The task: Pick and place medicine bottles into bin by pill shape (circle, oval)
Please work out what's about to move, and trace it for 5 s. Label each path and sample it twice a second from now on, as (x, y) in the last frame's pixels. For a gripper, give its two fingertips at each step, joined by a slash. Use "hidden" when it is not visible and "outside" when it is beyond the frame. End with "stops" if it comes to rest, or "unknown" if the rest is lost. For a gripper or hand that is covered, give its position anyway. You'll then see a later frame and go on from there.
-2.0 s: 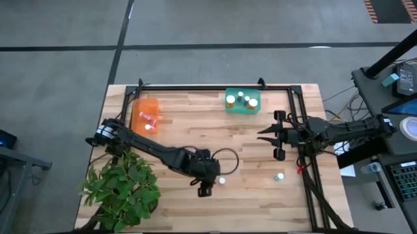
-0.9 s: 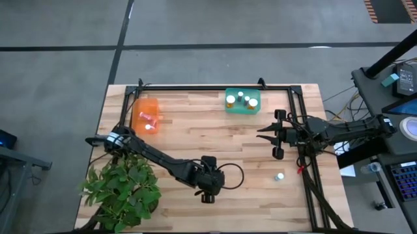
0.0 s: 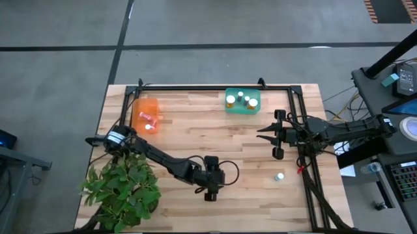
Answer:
robot's left gripper: (224, 174)/(223, 185) (223, 176)/(223, 183) (223, 177)/(223, 181) (219, 162)/(220, 167) (199, 123)/(201, 126) (165, 103)/(169, 105) (148, 100)/(152, 101) (141, 102)/(145, 103) (145, 101)/(149, 101) stops

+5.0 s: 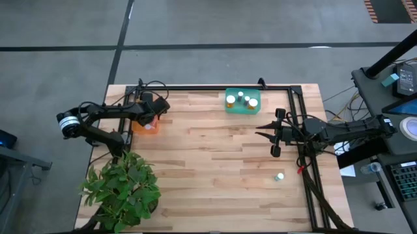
robot's left gripper: (146, 103)/(150, 103) (145, 103)/(151, 103) (146, 100)/(153, 101) (160, 94)/(166, 96) (171, 92)/(177, 95) (176, 96)/(181, 100) (177, 97)/(182, 101) (177, 97)/(182, 101) (176, 97)/(182, 101) (176, 97)/(182, 101) (180, 98)/(185, 104)
robot's right gripper: (255, 132)/(256, 129) (255, 132)/(256, 129) (255, 132)/(256, 129) (254, 134)/(254, 131) (254, 162)/(253, 160) (285, 170)/(287, 169) (284, 176)/(290, 171) (277, 180)/(286, 174) (278, 178)/(283, 175) (277, 179)/(280, 176) (255, 164)/(257, 162)

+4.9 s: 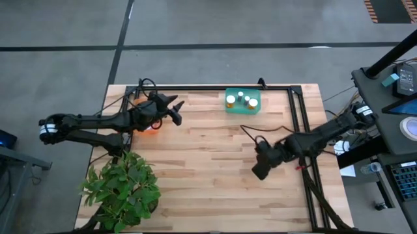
blue medicine bottle with white cap: hidden (231, 136) (225, 126) (227, 133) (224, 138) (218, 136) (216, 135) (214, 134) stops
robot's left gripper: (178, 96)/(183, 101) (192, 107)/(196, 113) (204, 117)/(207, 124) (211, 127)/(212, 134) (211, 127)/(212, 134) (211, 128)/(212, 136) (211, 130)/(213, 139) (214, 129)/(215, 138) stops
robot's right gripper: (260, 169)/(262, 166) (233, 139)/(235, 135) (228, 128)/(229, 125) (230, 135)/(231, 131) (226, 139)/(227, 136) (219, 138)/(220, 134) (217, 136)/(218, 132) (215, 135)/(216, 131) (215, 134)/(216, 130) stops

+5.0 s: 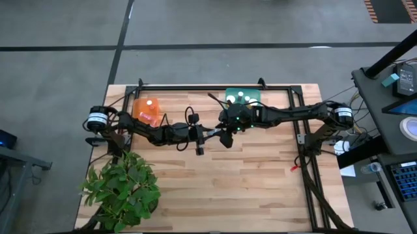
blue medicine bottle with white cap: (213, 132) (213, 132) (215, 135) (217, 136) (217, 136) (218, 135) (218, 135) (217, 137) (223, 136) (237, 144) (235, 159)
robot's left gripper: (214, 131)/(215, 135) (214, 131)/(215, 135) (217, 134)/(217, 137) (219, 137)/(219, 141) (221, 135)/(221, 139) (221, 134)/(221, 138) (221, 133)/(221, 138) (220, 132)/(220, 140) (220, 133)/(220, 144) (224, 132)/(223, 143) (232, 150)/(229, 161)
robot's right gripper: (214, 133)/(215, 128) (215, 133)/(217, 124) (229, 129)/(229, 120) (236, 140)/(236, 129) (228, 141)/(228, 130) (218, 141)/(218, 131) (215, 138)/(215, 134) (215, 139)/(215, 135) (219, 138)/(219, 134) (236, 147)/(236, 143) (234, 163)/(233, 160)

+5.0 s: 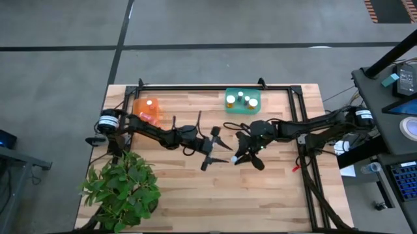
blue medicine bottle with white cap: (235, 159) (229, 158) (221, 155) stops
robot's left gripper: (232, 150)/(229, 161) (233, 156)/(228, 166) (227, 152)/(224, 162) (225, 151)/(222, 161) (226, 150)/(222, 160) (225, 150)/(222, 160) (223, 146)/(222, 156) (223, 145)/(223, 155) (223, 148)/(224, 157) (222, 149)/(222, 158) (221, 151)/(222, 155)
robot's right gripper: (234, 163)/(233, 160) (229, 163)/(228, 160) (218, 157)/(218, 154) (215, 155)/(215, 152) (215, 157)/(215, 151) (215, 157)/(215, 149) (231, 150)/(230, 141) (244, 137)/(244, 128) (250, 130)/(251, 121) stops

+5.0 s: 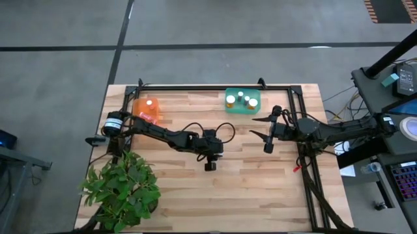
robot's left gripper: (221, 151)/(222, 155) (210, 135)/(211, 139) (183, 109)/(186, 112) (149, 105)/(154, 106) (145, 107)/(149, 107) (149, 108)/(153, 108) (148, 109)/(153, 109) (147, 110)/(154, 110) (146, 108)/(153, 108) (152, 104)/(159, 105) (176, 119)/(181, 124)

